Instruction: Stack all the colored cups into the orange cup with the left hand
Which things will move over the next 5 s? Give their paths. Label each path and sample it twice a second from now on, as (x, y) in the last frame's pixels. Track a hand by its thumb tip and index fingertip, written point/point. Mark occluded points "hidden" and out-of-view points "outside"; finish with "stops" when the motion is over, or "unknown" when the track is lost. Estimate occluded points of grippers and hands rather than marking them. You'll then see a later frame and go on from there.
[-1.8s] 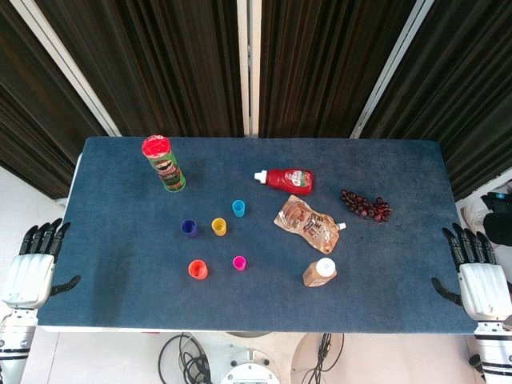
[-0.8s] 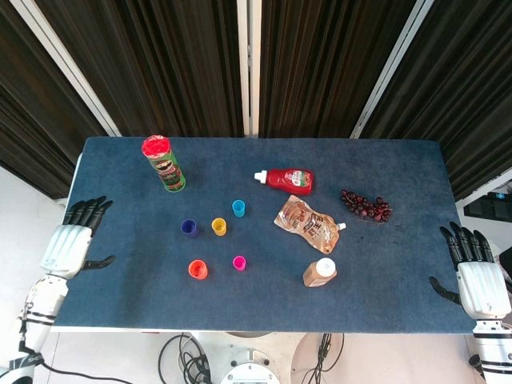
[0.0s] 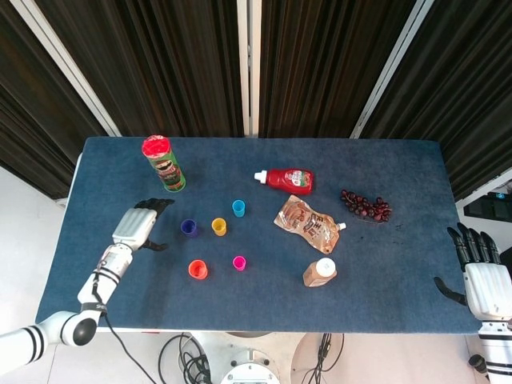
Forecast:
purple cup: (190, 229) (190, 229) (190, 229) (191, 229) (177, 236) (179, 261) (192, 265) (195, 267) (193, 267) (198, 270) (198, 270)
left robot hand: (166, 246)/(174, 202) (180, 242)/(188, 211) (186, 238)/(192, 215) (189, 237)/(193, 218) (176, 245)/(178, 225) (177, 271)/(181, 250) (190, 275)/(194, 254) (193, 276)/(199, 256) (191, 281)/(202, 250) (190, 271)/(201, 241) (202, 235)/(210, 209)
right robot hand: (436, 278)/(448, 228) (440, 277)/(454, 227) (443, 276)/(458, 226) (444, 275)/(459, 226) (441, 275)/(457, 224) (440, 273)/(455, 223) (439, 273)/(454, 222) (440, 273)/(456, 222) (440, 273)/(457, 222) stops

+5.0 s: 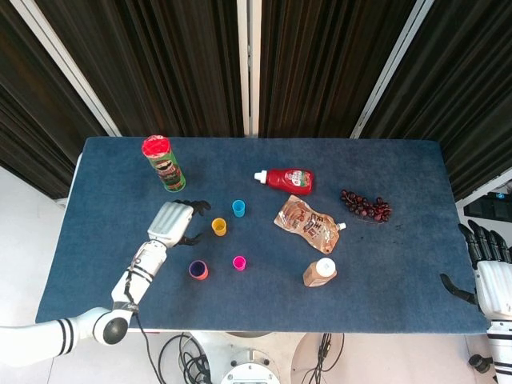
yellow cup: (219, 226) (219, 226) (219, 227) (220, 227) (212, 233) (195, 254) (193, 267) (196, 268) stops
left robot hand: (202, 235)/(210, 209) (209, 235)/(217, 212) (215, 235)/(223, 215) (220, 236)/(225, 217) (212, 242)/(216, 223) (195, 265)/(199, 245) (193, 277)/(196, 257) (198, 277)/(200, 257) (197, 274)/(203, 248) (206, 252)/(215, 222) (223, 223)/(232, 194)
right robot hand: (442, 274)/(459, 225) (442, 275)/(459, 225) (443, 276)/(461, 226) (445, 276)/(463, 226) (443, 276)/(460, 226) (437, 276)/(453, 225) (436, 276)/(450, 226) (435, 277)/(449, 226) (436, 277)/(450, 226) (434, 278)/(448, 228) (429, 281)/(442, 231)

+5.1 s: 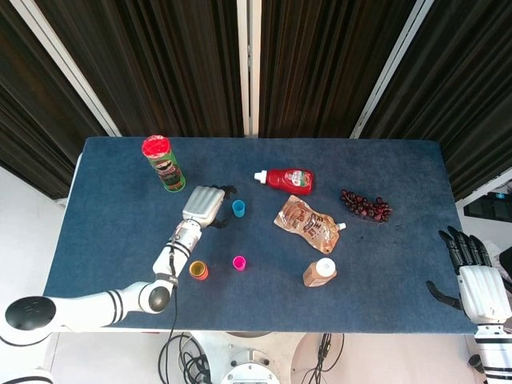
light blue cup: (238, 208) (238, 208) (238, 208) (241, 207) (229, 221) (186, 251) (184, 265) (192, 266) (197, 268) (198, 269) hidden
left robot hand: (228, 222)/(237, 193) (237, 217)/(245, 191) (238, 217)/(242, 199) (241, 216)/(244, 199) (229, 230)/(231, 212) (186, 261)/(188, 242) (184, 274)/(185, 255) (192, 275)/(193, 256) (192, 278)/(198, 252) (197, 270)/(202, 241) (215, 272)/(223, 244)

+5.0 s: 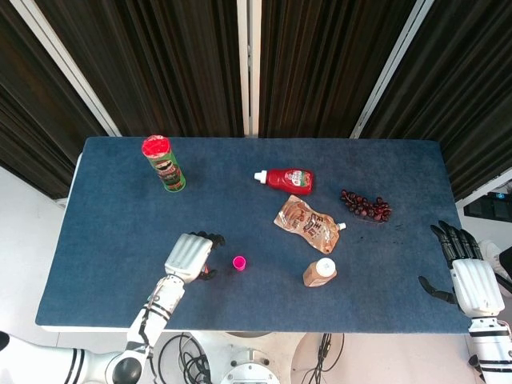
pink cup: (239, 263) (239, 263) (239, 263) (239, 263) (239, 264) (237, 265) (236, 262) (208, 258) (191, 258) (197, 264) (197, 264)
left robot hand: (215, 272)/(223, 244) (229, 272)/(238, 246) (231, 273)/(241, 247) (235, 273)/(244, 252) (242, 274)/(248, 254) (244, 272)/(248, 256) (243, 269)/(247, 254) (217, 263)/(218, 249) (200, 263)/(200, 249) (205, 268)/(206, 254) (205, 269)/(206, 255)

